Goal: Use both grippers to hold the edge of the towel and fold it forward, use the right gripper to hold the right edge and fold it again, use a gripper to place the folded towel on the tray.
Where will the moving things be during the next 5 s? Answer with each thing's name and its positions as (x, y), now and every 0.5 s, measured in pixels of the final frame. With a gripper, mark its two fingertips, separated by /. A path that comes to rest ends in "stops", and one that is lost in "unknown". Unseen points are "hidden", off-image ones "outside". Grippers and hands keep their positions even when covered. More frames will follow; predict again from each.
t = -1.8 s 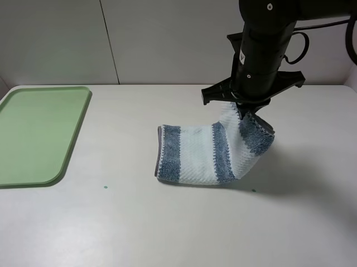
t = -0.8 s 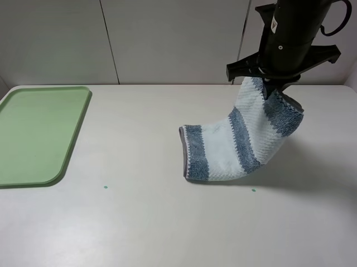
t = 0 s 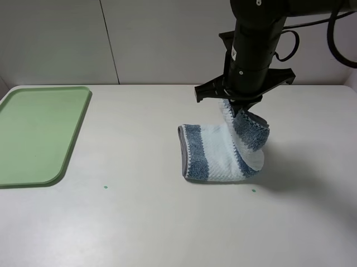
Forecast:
right gripper: (233, 116)/(237, 115) (223, 120)/(227, 119) (204, 126)/(238, 121) (205, 123)/(248, 115) (214, 115)/(266, 103) (241, 115)/(298, 101) (272, 122)/(334, 105) outside outside outside outside

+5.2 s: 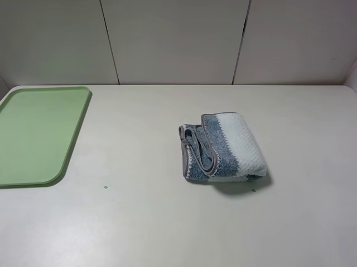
left gripper: outside outside outside outside outside (16, 115)/(62, 116) (93, 119)/(142, 120) (151, 126)/(198, 127) (169, 136)/(213, 134) (172, 144)/(215, 140) (173, 151)/(215, 146)

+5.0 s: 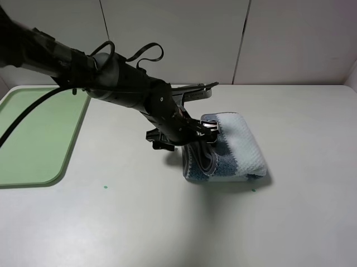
blue and white striped towel: (223, 149) (226, 147) (226, 148) (226, 149) (223, 152) (205, 151) (181, 145) (147, 137) (113, 129) (87, 123) (62, 117)
left gripper: (173, 151)/(215, 146) (182, 151)/(222, 145) (188, 152)/(216, 147) (194, 152)/(210, 149) (197, 152)/(205, 151) (183, 142)/(192, 142) (164, 127)/(174, 127) (131, 118)/(141, 119) (97, 112)/(107, 113) (69, 109)/(80, 109) (42, 105)/(53, 106)

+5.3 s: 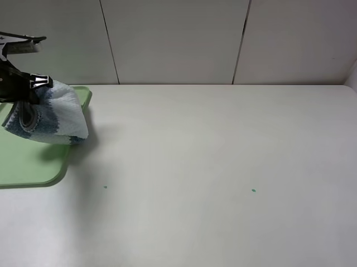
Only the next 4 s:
blue and white striped towel: (48, 114) (39, 117) (34, 124) (32, 128) stops
left gripper: (27, 103)/(37, 103) (15, 109)/(26, 108) (4, 112)/(32, 110) (0, 110)/(31, 108) (0, 106)/(20, 103) outside outside outside outside

